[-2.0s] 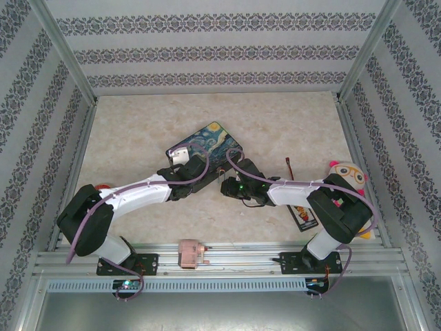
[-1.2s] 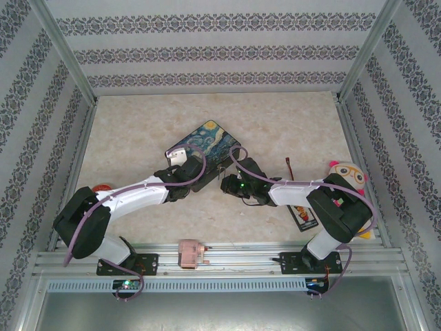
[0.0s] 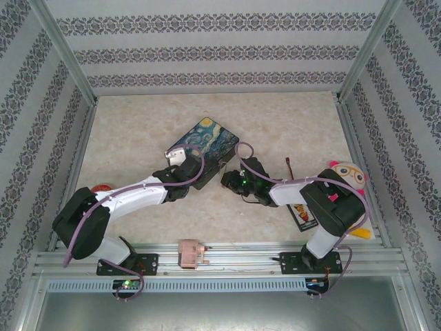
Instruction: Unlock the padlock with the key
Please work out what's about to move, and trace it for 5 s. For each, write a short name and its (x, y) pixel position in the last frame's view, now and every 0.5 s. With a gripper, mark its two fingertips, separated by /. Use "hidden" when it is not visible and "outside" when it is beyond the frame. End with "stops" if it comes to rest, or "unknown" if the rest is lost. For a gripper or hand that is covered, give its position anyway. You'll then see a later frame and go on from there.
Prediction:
brass padlock: (223, 172) (224, 170) (224, 167) (225, 163) (228, 161) (233, 162) (241, 165) (248, 170) (255, 175) (252, 177) (242, 186)
small metal key: (223, 186) (222, 184) (222, 180) (223, 175) (225, 173) (228, 173) (232, 174) hidden hidden hidden (245, 200)
robot's left gripper: (172, 174)/(195, 169) (172, 174)/(196, 169) (172, 174)/(196, 169) (172, 175)/(196, 169) (172, 175)/(195, 170) (171, 176)/(191, 171) (156, 177)/(173, 171) (157, 169)/(175, 158) (168, 160)/(180, 151) (176, 141)/(188, 133) (162, 142)/(178, 129)
robot's right gripper: (223, 179)/(226, 181) (223, 177)/(226, 179) (223, 172)/(225, 175) (225, 167)/(227, 169) (226, 166)/(228, 168) (228, 167)/(230, 169) (237, 168)/(240, 170) (253, 179)/(257, 180) (257, 185)/(261, 185) (253, 188)/(258, 188) (236, 195)/(240, 195)

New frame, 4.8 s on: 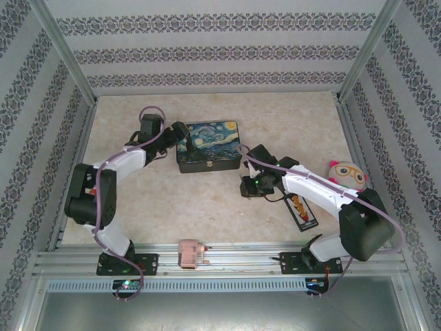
brass padlock: (244, 182) (238, 192) stops
small metal key: (248, 197) (241, 203) stops
robot's left gripper: (171, 142)/(185, 130) (155, 149)/(171, 135) (149, 156)/(166, 143) (144, 157)/(161, 143) (122, 167)/(142, 152) (111, 179)/(133, 165) (103, 180)/(128, 168) (103, 178)/(128, 168) (109, 172)/(132, 164) (119, 163)/(142, 158) (130, 162)/(152, 161)
robot's right gripper: (244, 193)/(249, 193) (234, 200)/(238, 200) (239, 200)/(245, 200) (235, 194)/(247, 193) (256, 171)/(273, 172) (271, 161)/(295, 162) (284, 151)/(310, 150) (292, 147)/(318, 149) (294, 148)/(320, 149) (296, 149)/(322, 151) (293, 150)/(318, 151)

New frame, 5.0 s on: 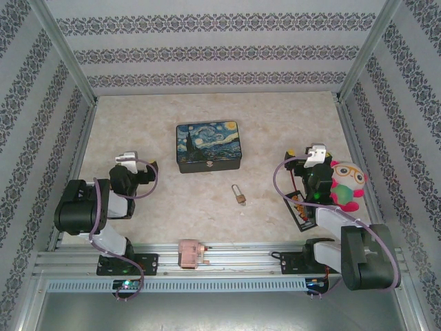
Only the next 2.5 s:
robot's left gripper: (130, 162)/(152, 161) (134, 152)/(157, 154) stops
robot's right gripper: (293, 150)/(318, 151) (289, 153)/(314, 153) (287, 157)/(310, 158) (282, 149)/(305, 148) stops

